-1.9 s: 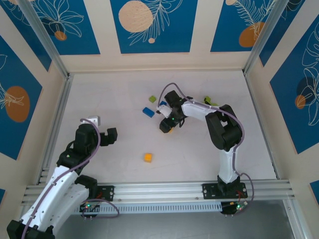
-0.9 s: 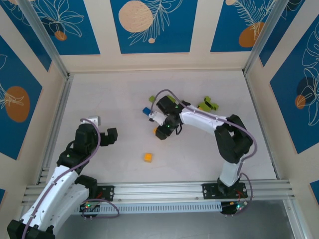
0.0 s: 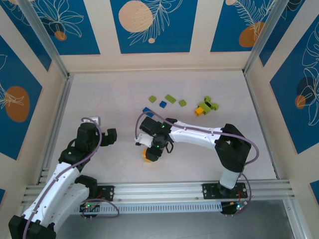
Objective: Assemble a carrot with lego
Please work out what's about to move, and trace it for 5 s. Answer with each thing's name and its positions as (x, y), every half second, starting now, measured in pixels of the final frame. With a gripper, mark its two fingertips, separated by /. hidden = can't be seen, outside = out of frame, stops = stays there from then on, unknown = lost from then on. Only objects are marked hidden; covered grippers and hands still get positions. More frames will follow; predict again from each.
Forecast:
long yellow lego brick: (149, 155) (147, 156) (146, 156) (147, 157) (149, 159) (150, 160) (149, 161) (149, 162) (149, 162) hidden (148, 137)
robot's right gripper: (151, 158)/(153, 152) (149, 159)/(151, 154) (148, 159)/(150, 154) (149, 160)/(150, 155) (150, 162)/(151, 157) (153, 163)/(154, 158) (152, 164)/(153, 159) (152, 165)/(153, 160) (152, 164)/(153, 159) (149, 155)/(151, 150) (149, 140)/(152, 136)

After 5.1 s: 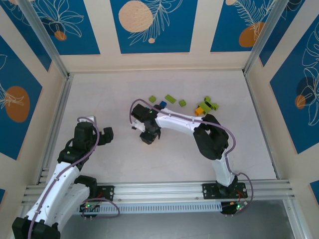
long blue lego brick: hidden (149, 112) (149, 112) (149, 112) (149, 112) (149, 112) (149, 112) (149, 112) hidden (149, 133) (148, 133)
robot's right gripper: (149, 140)/(152, 136) (152, 146)/(158, 137) (154, 131)/(162, 120) (148, 110)/(157, 103) (146, 113)/(152, 106) (147, 114)/(151, 110) (147, 114)/(150, 110) (147, 115)/(150, 112) (152, 123)/(155, 119) (150, 134)/(152, 130) (149, 135)/(151, 132)

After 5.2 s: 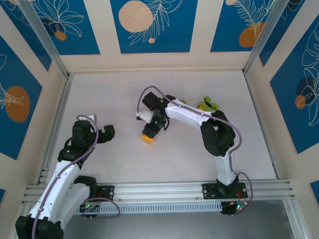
long yellow lego brick: (148, 136) (148, 136) (148, 136) (148, 136) (148, 136) (148, 137) (149, 137) (149, 138) (148, 138) (148, 140) (146, 147)
small yellow lego brick: (148, 139) (148, 139) (148, 139) (148, 139) (148, 139) (148, 140) (148, 140) (148, 140) (148, 140) (148, 142) (146, 149)
long blue lego brick: (148, 133) (148, 133) (148, 133) (148, 136) (148, 135) (148, 135) (148, 135) (148, 136) (148, 136) (147, 138) (145, 145)
robot's right gripper: (149, 136)/(151, 132) (149, 135)/(151, 132) (148, 136)/(151, 132) (148, 138)/(150, 135) (148, 138)/(150, 134) (148, 138)/(150, 134) (148, 138)/(150, 135) (148, 139)/(151, 136) (148, 140)/(151, 136) (146, 142)/(148, 138) (146, 149)/(147, 144)

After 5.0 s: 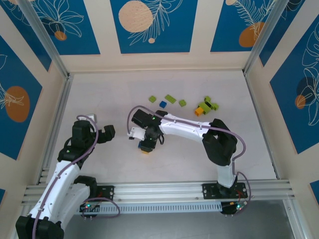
long yellow lego brick: (146, 148) (147, 154) (149, 156) stops
small yellow lego brick: (146, 150) (147, 156) (149, 158) stops
long blue lego brick: (145, 146) (146, 152) (148, 154) stops
robot's right gripper: (146, 149)/(148, 145) (149, 155)/(149, 151) (154, 164)/(156, 155) (152, 157)/(156, 144) (154, 105)/(162, 96) (160, 104)/(166, 98) (160, 105)/(165, 100) (161, 108)/(165, 104) (161, 110)/(164, 107) (150, 138)/(152, 134) (151, 150)/(154, 145)

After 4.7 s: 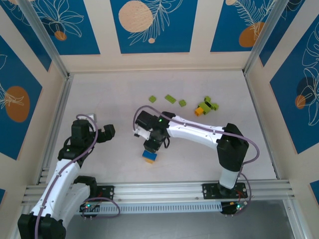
robot's right gripper: (151, 148)/(154, 143) (152, 151)/(155, 147) (152, 153)/(154, 149) (151, 156)/(154, 152) (150, 156)/(152, 152) stops

